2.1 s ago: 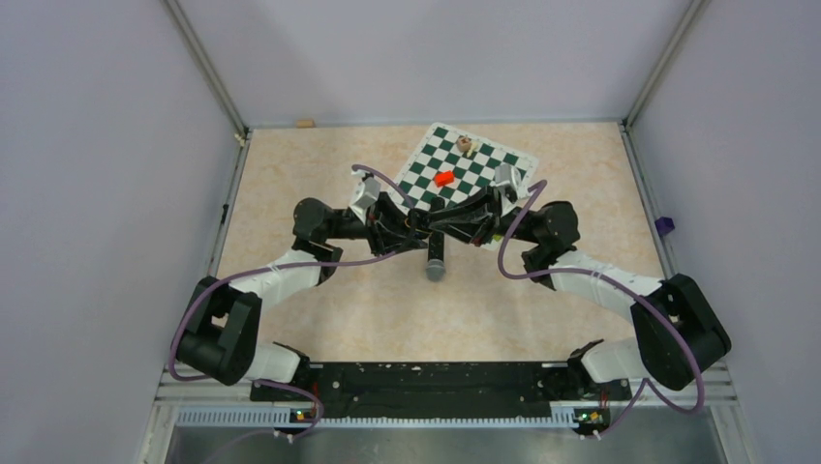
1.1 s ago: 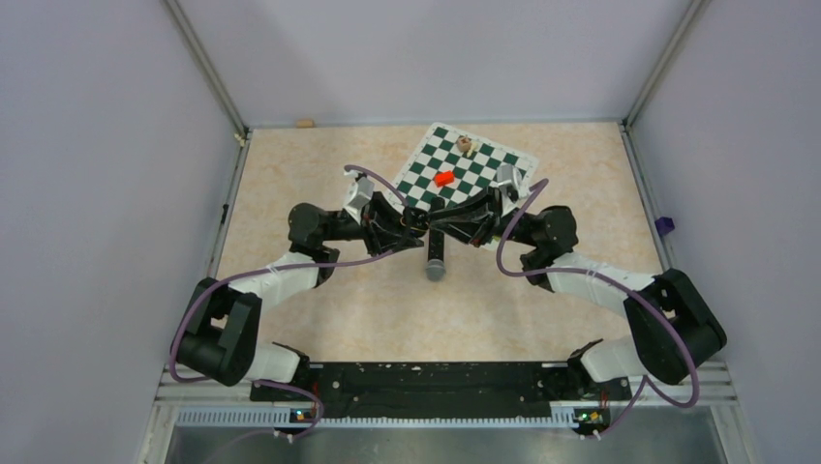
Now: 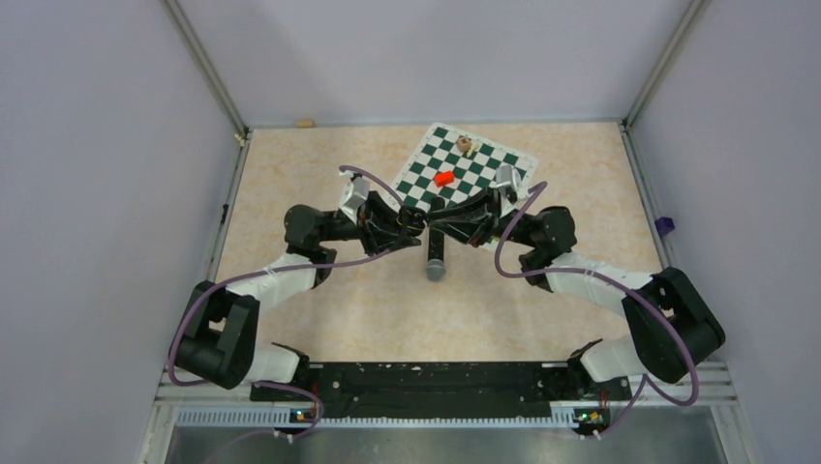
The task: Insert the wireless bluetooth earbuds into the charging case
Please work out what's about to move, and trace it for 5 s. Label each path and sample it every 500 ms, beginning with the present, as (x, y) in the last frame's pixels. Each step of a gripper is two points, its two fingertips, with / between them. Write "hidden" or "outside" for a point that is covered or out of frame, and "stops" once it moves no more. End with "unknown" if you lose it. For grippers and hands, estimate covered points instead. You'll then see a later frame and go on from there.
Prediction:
robot's right gripper: (428, 220)/(428, 216) (425, 229)/(425, 220) (425, 235)/(425, 222) (427, 220)/(429, 207) (427, 210)/(432, 198) (428, 215)/(430, 204) (427, 225)/(428, 214) (426, 226)/(426, 215) (430, 224)/(430, 210) (430, 212)/(433, 197) (424, 226)/(425, 213)

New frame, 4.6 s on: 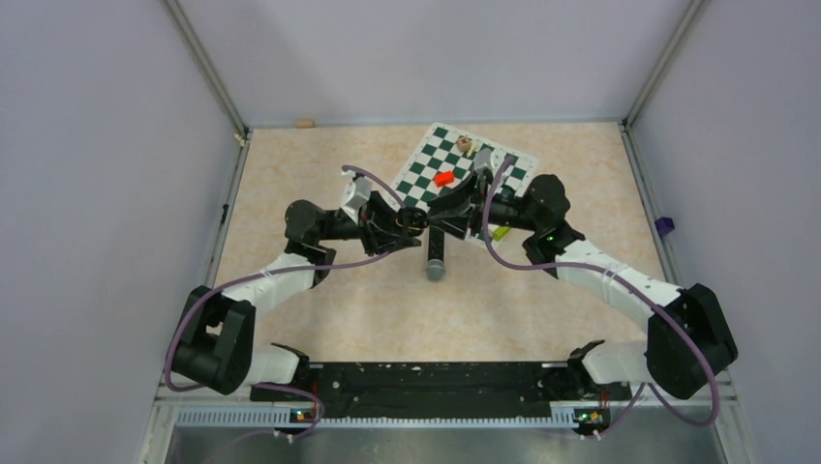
black earbud charging case: (412, 219) (412, 220) (412, 220) (412, 220) (415, 224) (421, 229) (430, 245) (430, 257) (430, 259) (429, 257) (427, 253)
robot's left gripper: (422, 231)/(422, 240) (422, 231)/(421, 240) (422, 231)/(421, 240) (422, 231)/(421, 240) (422, 231)/(421, 240) (423, 234)/(422, 243) (435, 260)/(431, 269) (435, 268)/(430, 277) stops
robot's right gripper: (423, 218)/(426, 204) (424, 230)/(424, 216) (431, 226)/(429, 211) (429, 219)/(430, 204) (424, 225)/(425, 210) (425, 232)/(422, 205) (448, 259)/(439, 238) (450, 264)/(443, 250) (446, 269)/(439, 255) (441, 269)/(438, 263) (436, 262)/(435, 258)

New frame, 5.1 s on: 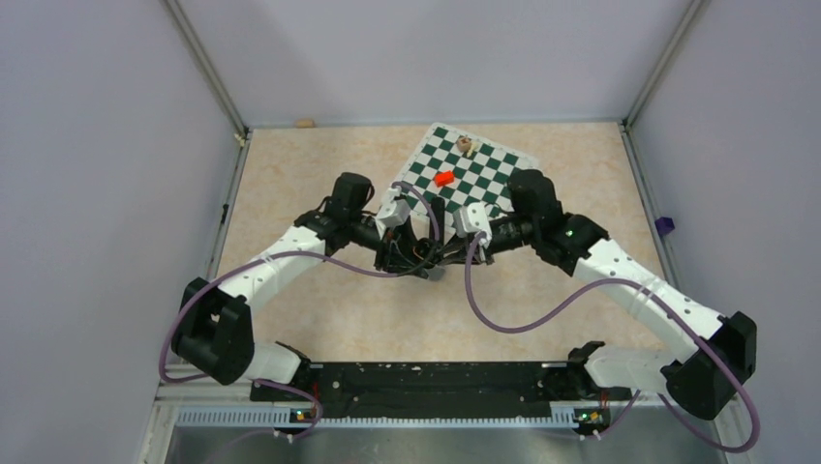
black earbud charging case: (426, 251) (426, 246) (428, 250) (428, 250) (428, 250) (428, 251) (427, 253) (427, 254) (428, 258) (414, 246) (371, 233)
robot's left gripper: (433, 266)/(430, 275) (434, 261)/(431, 270) (437, 265)/(433, 274) (437, 265)/(433, 274) (437, 265)/(433, 274) (436, 265)/(432, 274) (436, 267)/(432, 276) (435, 267)/(431, 276) (435, 267)/(431, 276) (431, 262)/(428, 271) (365, 237)/(369, 244)
robot's right gripper: (435, 260)/(434, 255) (427, 248)/(427, 240) (432, 256)/(429, 221) (428, 249)/(428, 212) (439, 257)/(438, 215) (434, 242)/(437, 200) (434, 249)/(436, 208) (434, 229)/(439, 186) (434, 247)/(438, 206) (444, 234)/(453, 187) (513, 262)/(536, 225)

